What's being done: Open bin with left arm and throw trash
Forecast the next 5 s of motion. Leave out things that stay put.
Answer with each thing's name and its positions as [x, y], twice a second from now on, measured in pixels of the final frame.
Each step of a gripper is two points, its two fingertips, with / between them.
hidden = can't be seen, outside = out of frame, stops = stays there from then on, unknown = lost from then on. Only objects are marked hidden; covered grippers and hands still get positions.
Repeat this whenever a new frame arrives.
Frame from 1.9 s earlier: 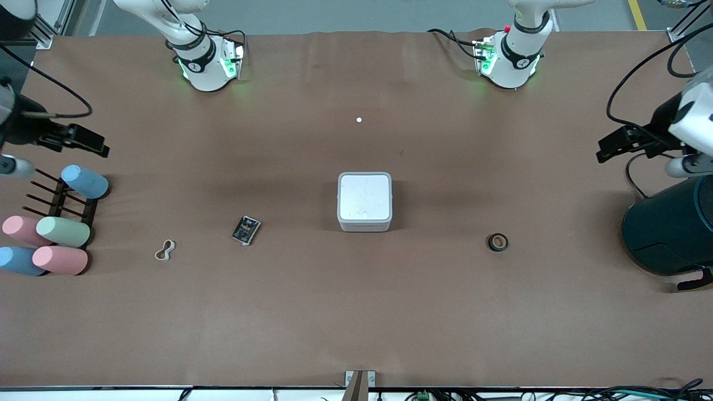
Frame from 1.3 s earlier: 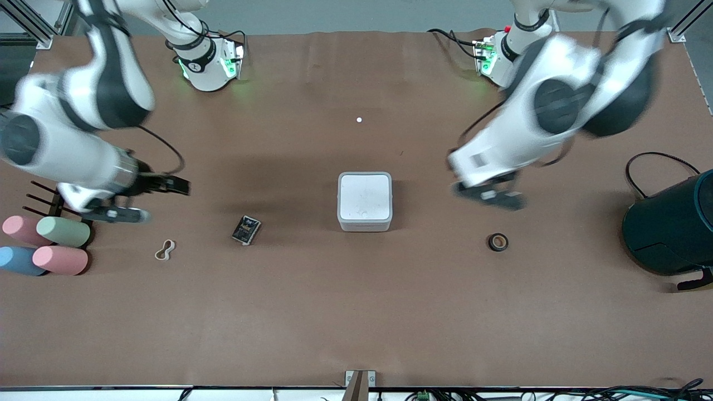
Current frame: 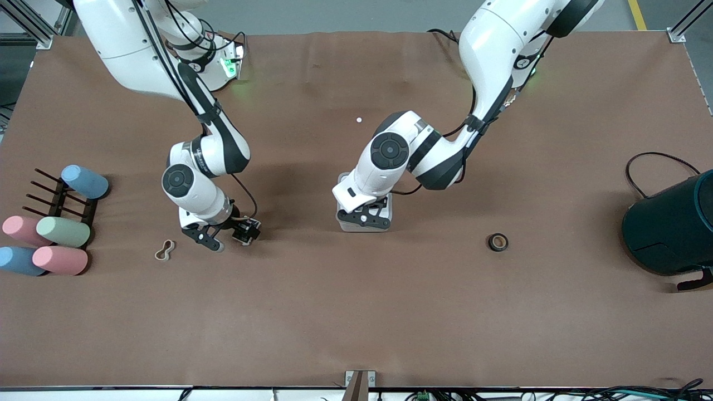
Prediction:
small black packet: [246, 231] [246, 231] [246, 231] [285, 222] [327, 218] [349, 214] [352, 215] [353, 213] stops
black tape roll: [498, 242] [498, 242] [498, 242] hidden [496, 237] [490, 233] [486, 230] [484, 228] hidden hidden hidden
robot's left gripper: [356, 207]/[356, 207] [362, 206]/[362, 206] [417, 217]/[420, 218] [469, 238]/[492, 250] [488, 239]/[514, 255] [485, 234]/[511, 249] [482, 232]/[508, 246] [481, 234]/[496, 243] [483, 239]/[489, 243] [457, 233]/[464, 236] [381, 191]/[388, 191]
robot's right gripper: [232, 224]/[254, 237] [238, 226]/[253, 234] [242, 227]/[249, 232] [282, 219]/[288, 228] [335, 213]/[336, 223] [359, 203]/[359, 214] [360, 202]/[360, 216] [356, 195]/[357, 226] [299, 210]/[300, 245] [219, 214]/[232, 244] [176, 216]/[196, 236]

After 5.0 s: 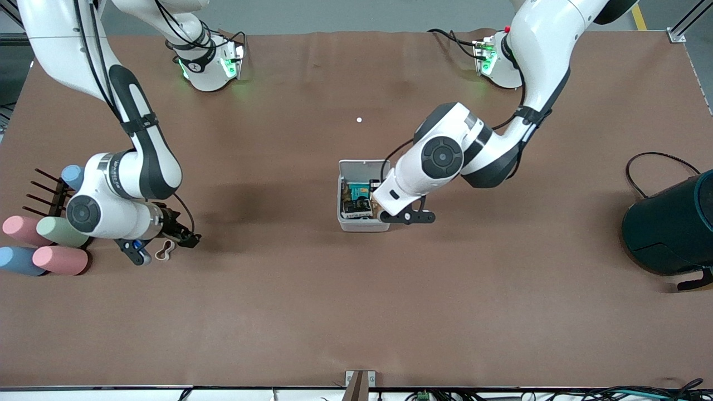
white looped band: [165, 251] [165, 251] [164, 251] [164, 252] [163, 253] [164, 248] [182, 237] [231, 223] [279, 208] [319, 205] [342, 202]
robot's left gripper: [383, 193]/[391, 193] [379, 193]/[387, 193] [373, 198]/[387, 196] [392, 206]/[423, 202] [375, 189]/[407, 186] [371, 191]/[401, 188] [378, 195]/[408, 192] [381, 196]/[410, 194] [385, 193]/[416, 190] [465, 217]/[498, 214] [536, 215]/[576, 213]
robot's right gripper: [178, 217]/[197, 238] [149, 221]/[172, 234] [152, 228]/[174, 240] [156, 234]/[177, 245] [164, 241]/[172, 246] [167, 241]/[169, 242] [180, 223]/[182, 225] [243, 213]/[245, 215] [293, 198]/[294, 200] [332, 196]/[333, 197] [355, 194]/[356, 198]

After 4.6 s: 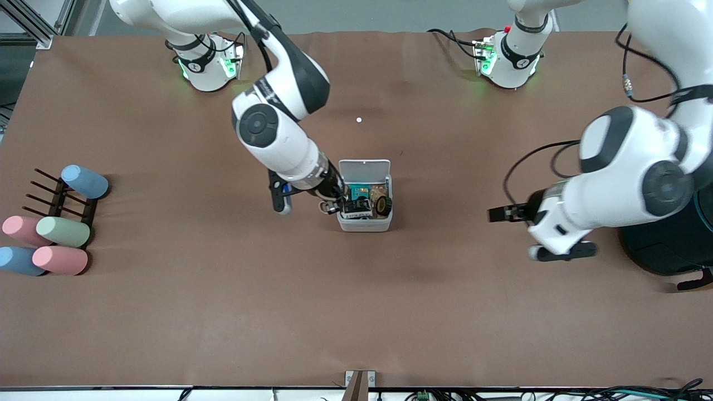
white looped band: [331, 206] [346, 201] [354, 199] stops
robot's left gripper: [489, 217]/[524, 214] [558, 202]/[602, 200] [581, 156]/[627, 153] [589, 163]/[636, 159] stops
robot's right gripper: [343, 198]/[343, 200] [359, 192]/[360, 195] [357, 188]/[360, 202] [340, 185]/[344, 217] [253, 180]/[264, 216] [134, 166]/[159, 194] [120, 161]/[147, 187] [120, 161]/[147, 187] [97, 153]/[129, 173] [96, 153]/[129, 172] [88, 156]/[124, 170]

